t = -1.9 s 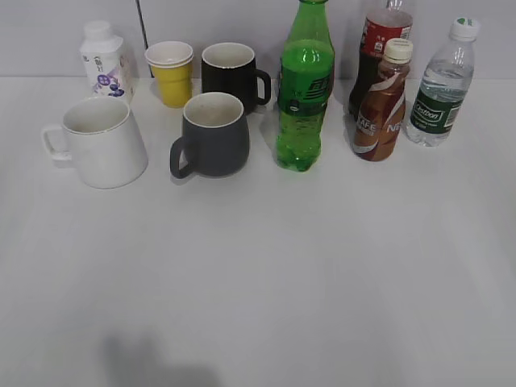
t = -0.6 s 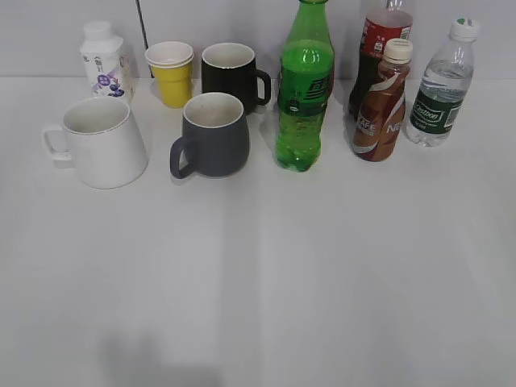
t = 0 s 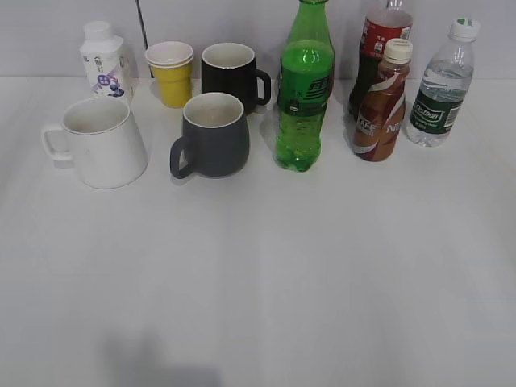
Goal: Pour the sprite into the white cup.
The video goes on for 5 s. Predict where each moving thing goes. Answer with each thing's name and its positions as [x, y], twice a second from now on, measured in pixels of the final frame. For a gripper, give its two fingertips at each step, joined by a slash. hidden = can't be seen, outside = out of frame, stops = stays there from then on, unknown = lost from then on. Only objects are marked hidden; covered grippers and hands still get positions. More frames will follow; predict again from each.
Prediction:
white mug: [100, 143] [100, 143] [100, 143] [100, 143] [100, 143] [100, 143] [86, 130] [72, 135] [60, 141] [53, 134] [63, 146]
robot's left gripper: outside outside outside/[13, 131] [21, 152]/[39, 154] [39, 141]/[57, 144] [55, 126]/[60, 127] [50, 105]/[53, 106] [19, 99]/[22, 100] [17, 112]/[20, 113] [7, 104]/[11, 105] [16, 100]/[20, 102]
robot's right gripper: outside outside outside outside outside outside outside outside [347, 81]/[395, 63] [289, 119]/[334, 107] [273, 84]/[313, 79]

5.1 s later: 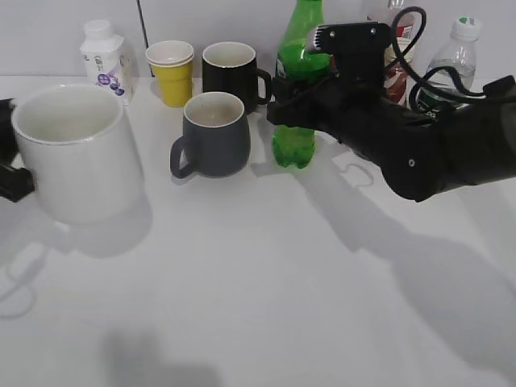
white mug: [73, 153] [142, 171] [160, 185] [160, 185] [160, 185] [158, 182] [148, 168] [129, 147] [92, 112] [119, 132] [124, 142]
green Sprite bottle: [301, 82] [272, 43] [247, 62] [247, 61] [247, 60] [250, 60] [266, 59] [280, 61] [290, 74] [293, 83] [293, 83]
robot's left gripper: [35, 105]/[39, 106] [113, 119]/[116, 121] [131, 130]/[134, 132] [131, 129]/[134, 131] [131, 129]/[134, 131] [131, 129]/[134, 131] [131, 121]/[134, 123] [82, 90]/[85, 91] [51, 96]/[55, 97] [81, 113]/[84, 113] [83, 127]/[91, 128]
robot's right gripper: [278, 85]/[307, 80] [251, 58]/[274, 26] [247, 72]/[252, 28] [245, 60]/[243, 15] [246, 59]/[240, 16] [245, 56]/[238, 13] [247, 95]/[253, 53] [260, 66]/[290, 50] [265, 78]/[295, 67] [266, 85]/[296, 73] [266, 84]/[296, 73]

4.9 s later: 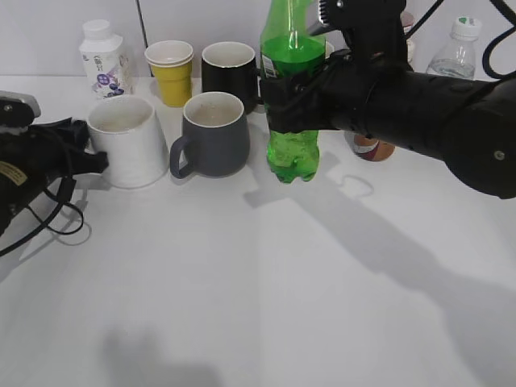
green Sprite bottle: [293, 83] [296, 84] [322, 76] [323, 85] [323, 88] stops
robot's left gripper: [84, 123]/[89, 123] [75, 132]/[89, 134] [51, 139]/[70, 142] [26, 131]/[46, 134] [30, 130]/[50, 133] outside/[16, 98] outside stops
robot's right gripper: [266, 84]/[296, 73] [269, 84]/[299, 74] [300, 72]/[330, 66] [301, 92]/[329, 85] [292, 95]/[334, 83] [317, 0]/outside outside outside outside stops

